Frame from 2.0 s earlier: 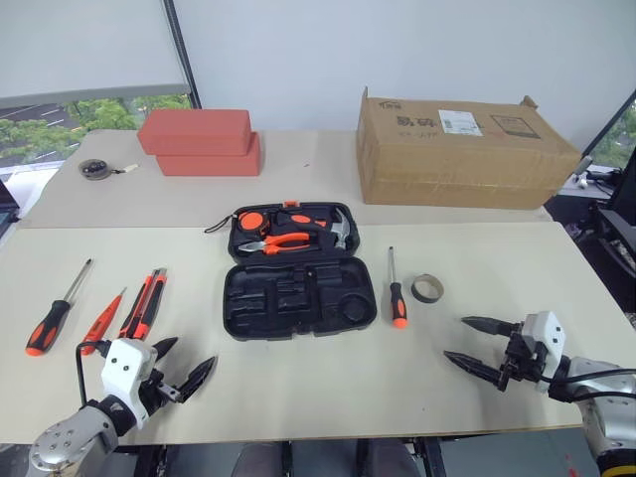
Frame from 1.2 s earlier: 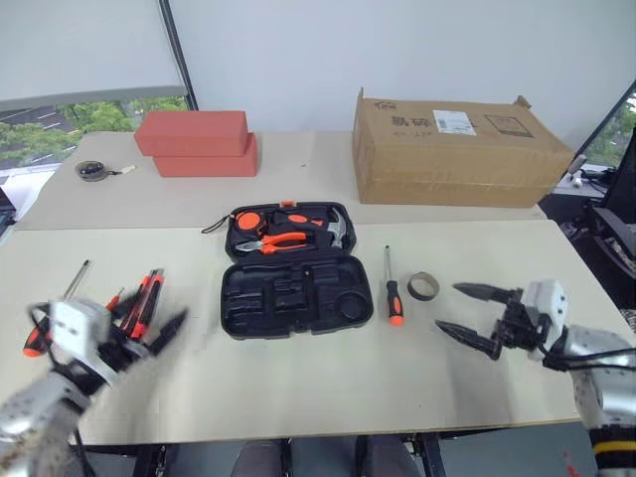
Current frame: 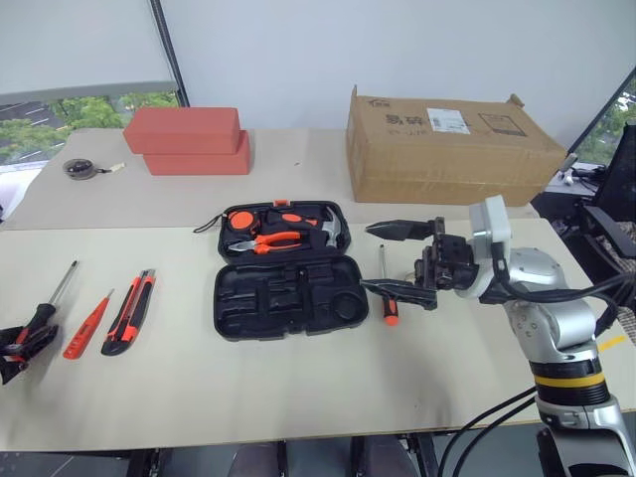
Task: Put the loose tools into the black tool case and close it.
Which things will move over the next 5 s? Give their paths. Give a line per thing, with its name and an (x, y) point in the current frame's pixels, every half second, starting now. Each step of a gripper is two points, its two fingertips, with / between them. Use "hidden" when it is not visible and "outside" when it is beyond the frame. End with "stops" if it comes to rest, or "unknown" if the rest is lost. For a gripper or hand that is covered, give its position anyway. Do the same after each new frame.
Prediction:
large orange-black screwdriver: (43, 315) (35, 224) (268, 259) (267, 266) (267, 266) (267, 265) (265, 264) (266, 264) (267, 263) (262, 265) (257, 266)
orange-black screwdriver: (388, 290) (392, 290) (384, 288) (386, 288) (386, 288) (386, 287) (384, 287) (384, 286) (383, 285) (383, 240) (314, 258)
roll of black tape: (419, 285) (422, 286) (413, 284) (416, 284) (416, 284) (416, 284) (414, 283) (414, 283) (415, 283) hidden (406, 281)
black tool case: (289, 271) (293, 269) (285, 268) (287, 268) (286, 266) (285, 263) (282, 262) (282, 262) (283, 262) (279, 262) (274, 263)
left gripper: (26, 327)/(58, 326) (24, 236)/(47, 236) (248, 254)/(248, 266) (248, 260)/(248, 273) (260, 261)/(260, 272) (274, 261)/(274, 269) (278, 257)/(279, 271) (276, 245)/(279, 275) (268, 256)/(262, 307) (257, 258)/(255, 310) (214, 267)/(231, 314)
right gripper: (365, 230)/(360, 282) (370, 236)/(366, 289) (399, 255)/(391, 300) (422, 257)/(406, 302) (423, 255)/(407, 300) (423, 253)/(407, 298) (417, 261)/(398, 298) (404, 282)/(379, 301) (395, 301)/(376, 311) (399, 250)/(387, 259) (340, 256)/(336, 272)

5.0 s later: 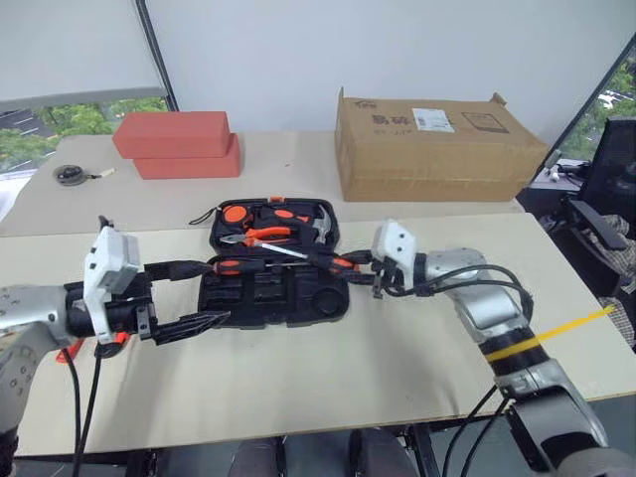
orange-black screwdriver: (314, 258) (301, 264) (295, 271) (292, 276) stops
orange voltage tester pen: (81, 329) (81, 329) (80, 329) (79, 330) (78, 330) (81, 329) (81, 329) (78, 328) (73, 317) (185, 232) (223, 265)
left gripper: (214, 267)/(231, 314) (199, 273)/(218, 318) (189, 272)/(211, 316) (187, 270)/(208, 314) (188, 267)/(208, 311) (181, 272)/(203, 312) (71, 294)/(115, 305) (49, 331)/(96, 333) (66, 324)/(78, 326) (174, 234)/(183, 244) (211, 263)/(218, 274)
right gripper: (340, 256)/(336, 272) (327, 259)/(323, 276) (312, 241)/(306, 276) (293, 258)/(292, 274) (283, 266)/(283, 274) (288, 267)/(288, 275) (287, 241)/(282, 261) (291, 233)/(288, 279) (290, 234)/(287, 282) (300, 231)/(296, 277) (322, 232)/(316, 277)

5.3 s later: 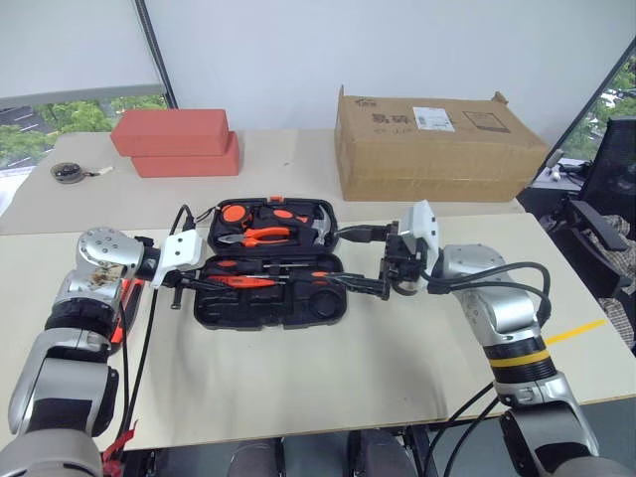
orange-black utility knife: (121, 313) (121, 313) (121, 313) (122, 312) hidden hidden (112, 320) (123, 313) (127, 310) (155, 284) (249, 263)
left gripper: (232, 278)/(237, 289) (234, 272)/(237, 290) (238, 263)/(238, 292) (244, 263)/(241, 280) (245, 277)/(244, 283) (244, 279)/(243, 285) (178, 246)/(195, 264) (113, 294)/(150, 311) (107, 318)/(139, 329) (140, 292)/(159, 305) (226, 258)/(232, 287)
right gripper: (334, 233)/(326, 277) (334, 233)/(326, 278) (333, 233)/(325, 278) (330, 234)/(322, 278) (327, 234)/(321, 278) (328, 235)/(321, 278) (324, 235)/(317, 280) (309, 244)/(304, 290) (304, 246)/(301, 294) (311, 245)/(307, 292) (328, 242)/(322, 287)

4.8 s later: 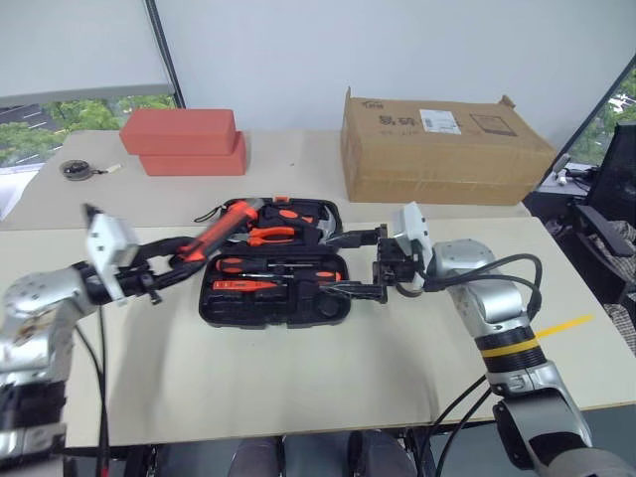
orange-black utility knife: (214, 236) (251, 285) (254, 306) (257, 308) (258, 308) (258, 307) (257, 309) (254, 312) (254, 311) (253, 309) (259, 307)
roll of black tape: (409, 283) (405, 282) (407, 282) (408, 282) (408, 282) (408, 282) (408, 282) (406, 283) (384, 274) (362, 264) (330, 294)
left gripper: (194, 240)/(204, 263) (230, 274)/(228, 304) (237, 270)/(228, 307) (256, 258)/(252, 290) (288, 287)/(289, 294) (281, 295)/(279, 301) (278, 287)/(277, 299) (276, 249)/(280, 291) (269, 256)/(273, 305) (262, 263)/(265, 318) (250, 267)/(257, 321)
right gripper: (325, 241)/(319, 287) (335, 240)/(327, 285) (341, 237)/(331, 283) (340, 237)/(330, 282) (337, 235)/(327, 280) (338, 235)/(328, 279) (354, 242)/(343, 284) (399, 268)/(386, 301) (378, 267)/(368, 290) (357, 266)/(351, 279) (324, 297)/(320, 311)

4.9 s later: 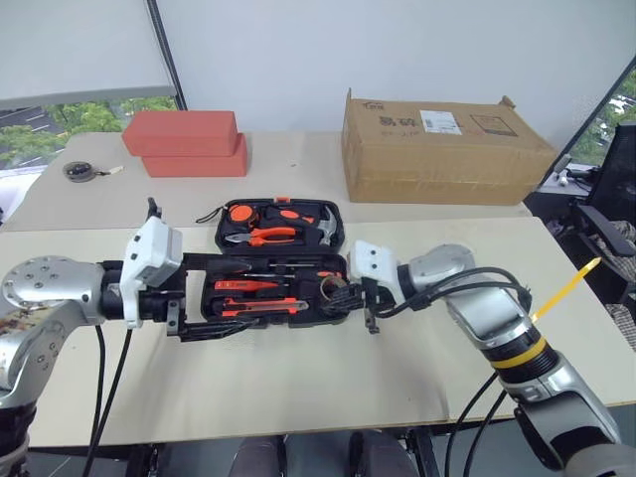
large orange-black screwdriver: (261, 265) (260, 266) (259, 266) (259, 266) (256, 266) (255, 267) (252, 271) (253, 274) (252, 279) stops
orange-black screwdriver: (296, 275) (295, 276) (293, 276) (294, 276) (291, 276) (290, 277) (289, 280) (290, 283) stops
orange voltage tester pen: (248, 285) (247, 286) (246, 286) (246, 285) (243, 286) (242, 287) (240, 293) (241, 297) (241, 302) stops
orange-black utility knife: (259, 307) (258, 307) (257, 308) (257, 307) (255, 308) (255, 309) (254, 315) (256, 319) (258, 324) (261, 330) (263, 326)
roll of black tape: (335, 289) (321, 303) (321, 303) (324, 303) (325, 303) (324, 304) (325, 307) (328, 308) (330, 310) (333, 313) (335, 308)
black tool case: (277, 263) (276, 263) (274, 263) (275, 264) (272, 264) (271, 265) (270, 268) (271, 270) (271, 274) (272, 279) (273, 272)
left gripper: (251, 266)/(257, 321) (247, 266)/(254, 320) (243, 262)/(250, 316) (241, 261)/(249, 315) (229, 253)/(240, 300) (178, 219)/(202, 237) (184, 224)/(202, 228) (199, 231)/(206, 235) (200, 236)/(207, 240) (207, 244)/(213, 249) (196, 237)/(202, 242)
right gripper: (328, 293)/(322, 305) (315, 291)/(313, 317) (309, 272)/(303, 308) (299, 299)/(297, 307) (307, 277)/(307, 284) (332, 231)/(337, 237) (325, 229)/(328, 235) stops

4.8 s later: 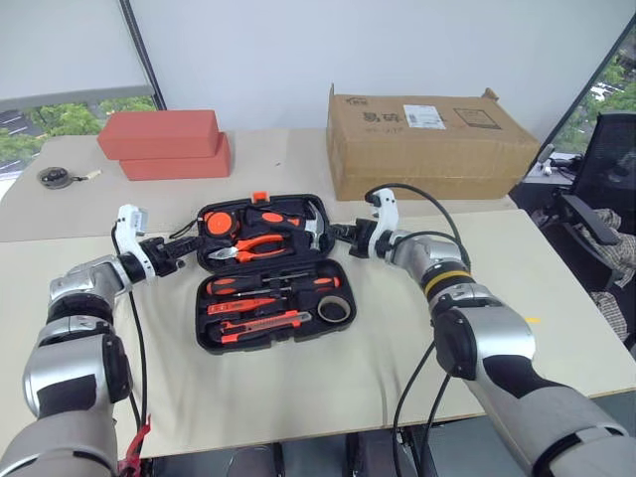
black tool case: (272, 274) (274, 269) (277, 276) (280, 283) (282, 288) (280, 279) (277, 269) (274, 261) stops
left gripper: (197, 237)/(203, 242) (195, 236)/(202, 241) (182, 248)/(196, 264) (169, 260)/(190, 288) (153, 250)/(187, 282) (199, 246)/(226, 274) (245, 242)/(266, 265) (280, 238)/(296, 258) stops
right gripper: (325, 229)/(328, 235) (329, 225)/(332, 232) (348, 258)/(350, 271) (367, 291)/(369, 310) (371, 331)/(373, 355) (351, 317)/(344, 337) (331, 303)/(315, 319) (314, 291)/(294, 303) (309, 290)/(292, 299) (305, 289)/(290, 296) (304, 288)/(294, 294)

